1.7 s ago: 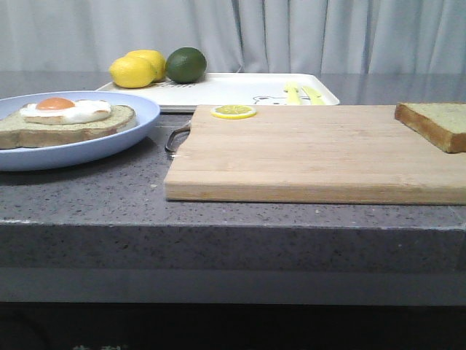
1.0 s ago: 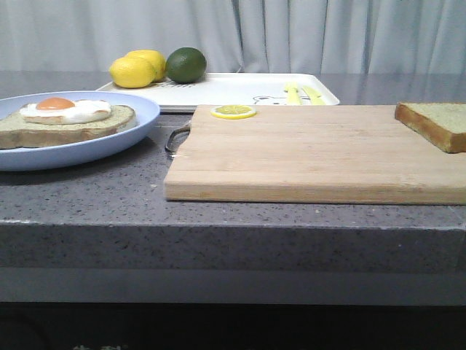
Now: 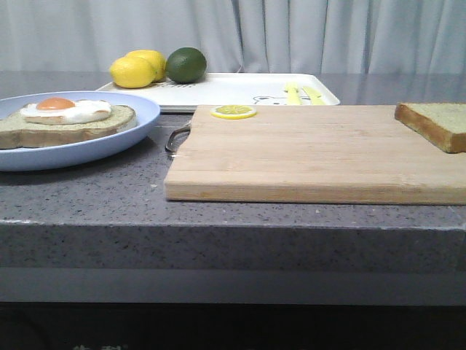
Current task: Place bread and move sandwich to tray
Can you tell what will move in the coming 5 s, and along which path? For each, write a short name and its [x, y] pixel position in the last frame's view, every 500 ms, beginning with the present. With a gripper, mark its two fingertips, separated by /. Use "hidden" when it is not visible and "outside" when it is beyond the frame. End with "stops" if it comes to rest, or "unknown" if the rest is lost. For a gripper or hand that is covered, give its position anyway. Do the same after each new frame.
plain bread slice: [440, 126] [440, 126] [440, 126] [440, 126] [440, 126] [440, 126] [440, 126] [438, 126] [438, 95] hidden [17, 9]

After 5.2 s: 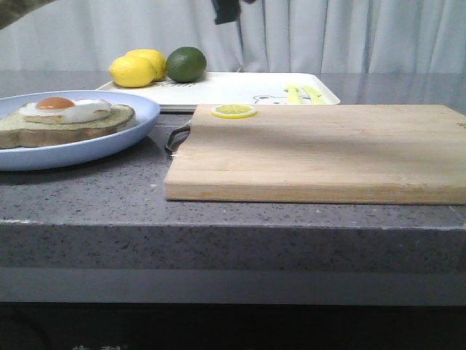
plain bread slice: [17, 9] [32, 44] [46, 75] [55, 82] [60, 87] [65, 93] stops
robot's right gripper: outside [81, 33]/[86, 43] [96, 48]/[101, 57] [105, 37]/[119, 69] [132, 5]/[156, 39] outside outside outside outside stops

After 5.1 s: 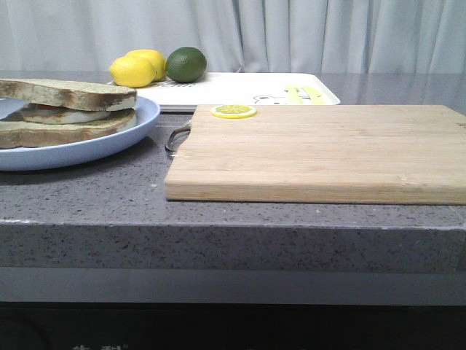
plain bread slice: [66, 94] [66, 94] [86, 73] [137, 28] [165, 30] [169, 45] [174, 58] [175, 63] stops
blue plate: [68, 131] [68, 131] [79, 112] [126, 60] [164, 57] [168, 70] [169, 83] [168, 87] stops
bread slice with fried egg: [64, 125] [64, 125] [79, 108] [133, 56] [168, 50] [171, 63] [173, 77] [172, 81] stops
robot's left gripper: outside outside outside [63, 35]/[65, 33] [104, 75]/[105, 73] [102, 78]/[104, 75] [99, 74]/[109, 61] outside outside outside outside

